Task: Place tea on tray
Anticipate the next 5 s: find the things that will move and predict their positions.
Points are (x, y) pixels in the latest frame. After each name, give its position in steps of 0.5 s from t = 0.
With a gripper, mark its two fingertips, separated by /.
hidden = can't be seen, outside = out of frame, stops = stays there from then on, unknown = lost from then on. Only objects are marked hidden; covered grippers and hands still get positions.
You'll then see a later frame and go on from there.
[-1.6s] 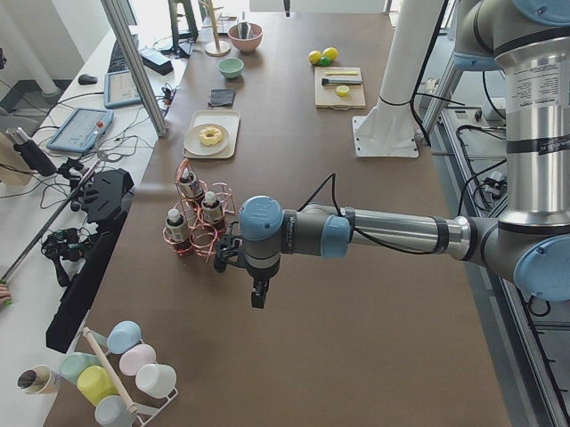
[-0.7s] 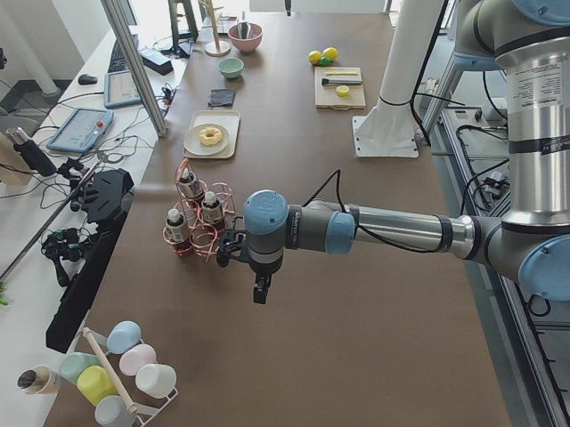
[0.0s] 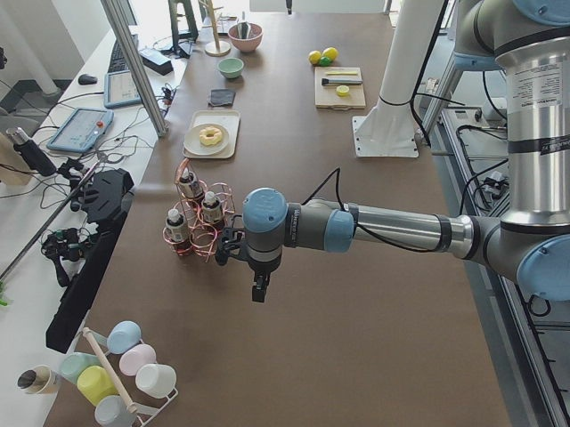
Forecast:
robot's left gripper: (261, 297)/(268, 266) (248, 291)/(257, 260) (232, 282)/(246, 253) (208, 244)/(223, 217) (200, 223)/(211, 199) (201, 205)/(211, 184) (202, 206)/(211, 185) (203, 208)/(211, 188) (202, 207)/(209, 190) stops

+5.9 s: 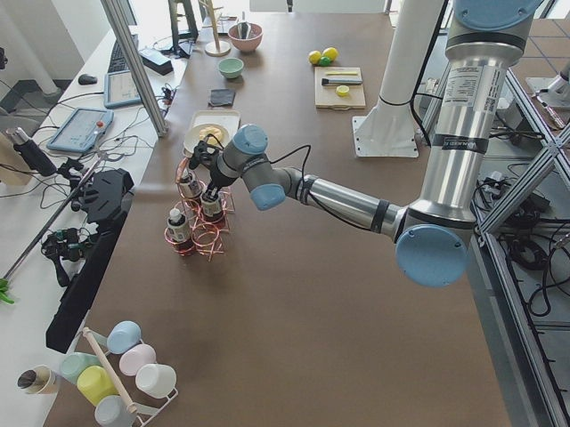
tea bottle with white cap: (213, 210) (213, 198) (218, 178) (229, 150) (243, 128) (262, 122) (273, 119) stops
robot's left gripper: (205, 195)/(209, 187) (206, 178)/(210, 170) (205, 155)/(209, 147) (220, 125)/(226, 118) (245, 107)/(251, 102) (268, 103)/(273, 100) (271, 100)/(277, 96) (273, 100)/(278, 97) (271, 101)/(280, 96) (263, 97)/(277, 88) (251, 123)/(263, 107)

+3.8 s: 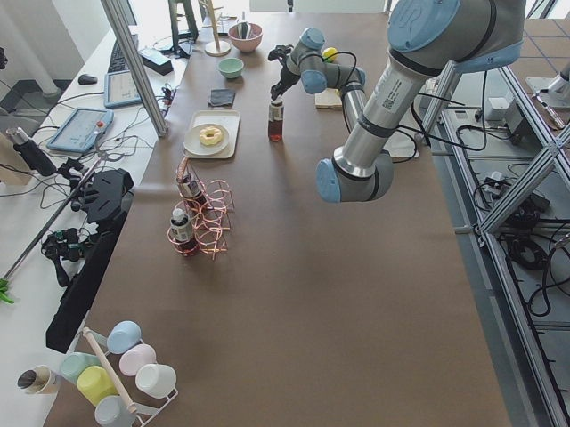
robot's left gripper: (273, 101)/(278, 97) (268, 99)/(281, 91) (253, 109)/(266, 95) (251, 158)/(262, 141) (231, 228)/(247, 208) (234, 296)/(253, 271) (247, 310)/(265, 283) (244, 304)/(264, 278) stops
robot's right gripper: (287, 13)/(287, 8) (287, 13)/(287, 8) (286, 13)/(287, 8) (287, 13)/(287, 8) (287, 13)/(287, 8) (287, 13)/(288, 8) (282, 9)/(282, 4) (275, 7)/(273, 1) (265, 31)/(262, 26) (270, 71)/(269, 63) (275, 92)/(276, 82)

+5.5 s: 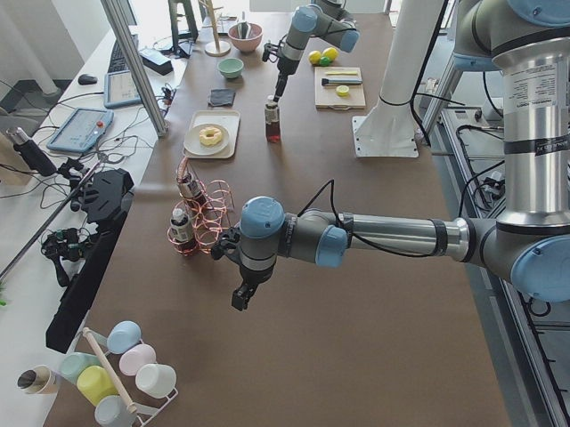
tea bottle with white cap: (273, 120) (273, 120) (273, 120) (269, 117) (265, 115) (249, 104) (232, 94) (222, 95) (212, 96) stops
robot's right gripper: (273, 103)/(274, 91) (270, 104)/(271, 92) (267, 108)/(268, 97) (267, 107)/(268, 98) (259, 99)/(259, 95) (231, 79)/(231, 74) (202, 73)/(204, 69) (199, 77)/(201, 72) (200, 81)/(202, 77) (201, 85)/(203, 81) (202, 86)/(204, 82)

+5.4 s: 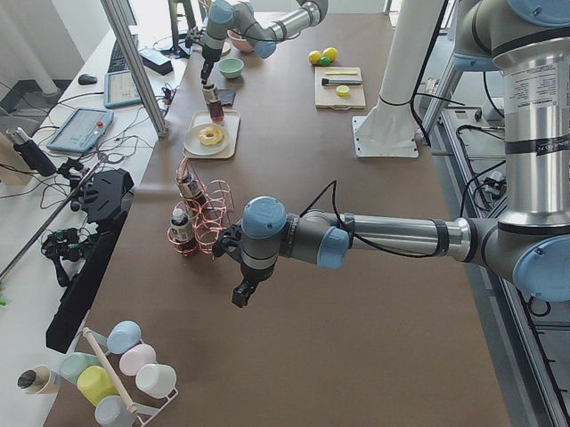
robot's left gripper: (244, 302)/(264, 277) (244, 303)/(264, 277) (244, 303)/(264, 278) (244, 304)/(264, 278) (246, 303)/(265, 277) (247, 303)/(266, 277) (259, 319)/(276, 291) (267, 329)/(283, 300) (277, 337)/(291, 307) (283, 344)/(296, 312) (287, 347)/(299, 315)
robot's right gripper: (202, 86)/(204, 82) (201, 88)/(204, 80) (198, 79)/(203, 68) (218, 58)/(222, 48) (248, 40)/(248, 30) (274, 20)/(272, 10) (288, 14)/(287, 5) stops

